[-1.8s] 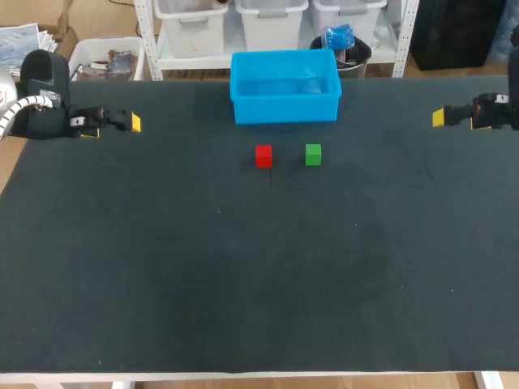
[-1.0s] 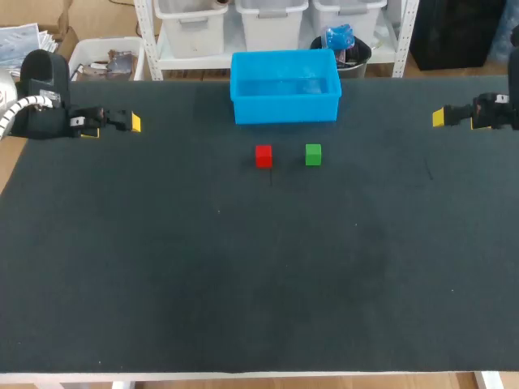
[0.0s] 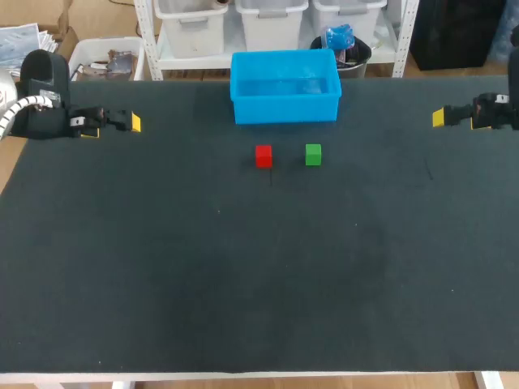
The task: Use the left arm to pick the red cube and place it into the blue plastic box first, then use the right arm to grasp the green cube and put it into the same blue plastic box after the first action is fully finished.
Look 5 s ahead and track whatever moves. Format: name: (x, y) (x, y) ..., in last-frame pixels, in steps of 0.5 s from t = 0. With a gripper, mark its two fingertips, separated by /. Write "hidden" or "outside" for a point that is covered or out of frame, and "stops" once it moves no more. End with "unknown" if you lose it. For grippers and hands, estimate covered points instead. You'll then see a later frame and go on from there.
robot's left gripper: (97, 132)/(136, 127) (100, 138)/(139, 135) (158, 127)/(201, 128) (175, 119)/(220, 119) (185, 119)/(230, 120) (221, 123)/(268, 122) (222, 134)/(270, 133) (224, 146)/(271, 144) (232, 161)/(278, 157) (240, 172)/(284, 168) (238, 174)/(282, 169)

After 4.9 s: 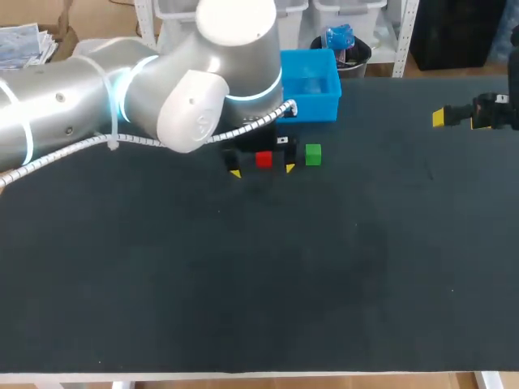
red cube: (264, 156) (264, 156) (264, 156) (264, 156) (263, 153) (259, 135) (255, 117) (245, 100) (242, 92) (243, 79) (251, 66)
robot's left gripper: (238, 174)/(282, 170) (238, 169)/(282, 164) (238, 164)/(280, 160) (240, 164)/(283, 161) (254, 162)/(270, 161) (255, 151)/(270, 150) (247, 123)/(263, 122) (236, 104)/(252, 103) (235, 97)/(251, 97) (235, 79)/(250, 79) (245, 68)/(259, 69)

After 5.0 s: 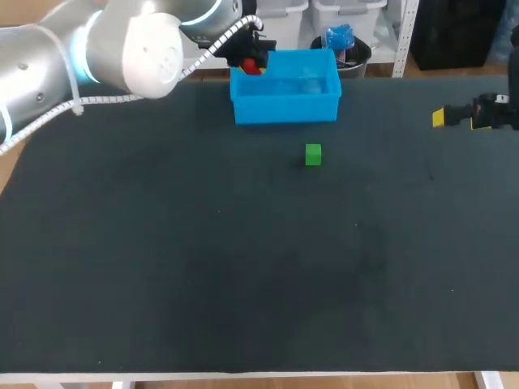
red cube: (251, 66) (255, 69) (258, 71) (262, 77) (268, 91) (271, 99) stops
robot's left gripper: (245, 68)/(259, 69) (251, 64)/(265, 65) (255, 71)/(268, 72) (256, 77)/(269, 77) (248, 72)/(282, 75) (248, 54)/(287, 58) (225, 57)/(264, 63) (196, 89)/(237, 95) (173, 131)/(214, 139) (165, 145)/(205, 156) (169, 144)/(206, 157)

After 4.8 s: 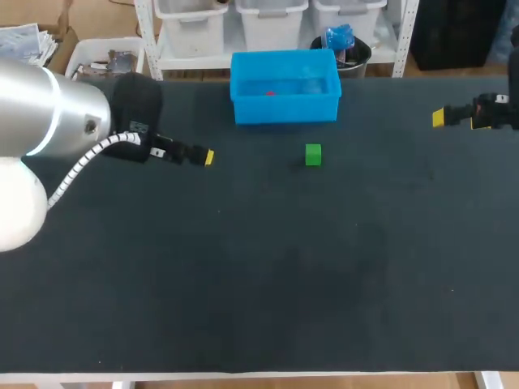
robot's right gripper: (437, 123)/(472, 125) (437, 120)/(473, 121) (376, 109)/(418, 109) (366, 106)/(408, 107) (351, 106)/(397, 107) (321, 110)/(369, 109) (307, 121)/(354, 119) (304, 140)/(350, 141) (294, 153)/(338, 154) (293, 157)/(336, 155) (298, 160)/(332, 157)

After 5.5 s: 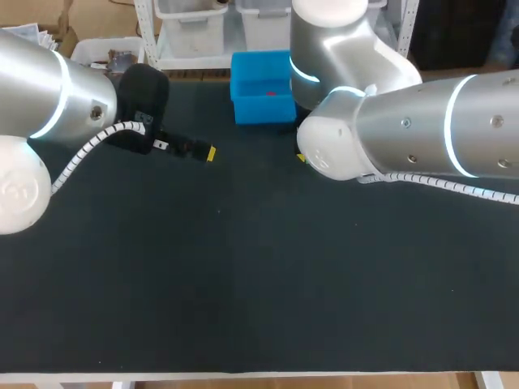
green cube: (313, 155) (322, 115) (329, 73) (333, 70) (335, 70) (329, 64) (320, 64) (311, 65) (305, 73) (305, 91) (305, 96)
robot's right gripper: (308, 159)/(322, 158) (316, 119)/(331, 118) (321, 79)/(338, 78) (324, 71)/(340, 71) (326, 74)/(341, 74) (320, 68)/(334, 68) (307, 60)/(320, 60) (301, 66)/(313, 67) (298, 78)/(311, 78) (290, 76)/(318, 77) (284, 62)/(322, 61)

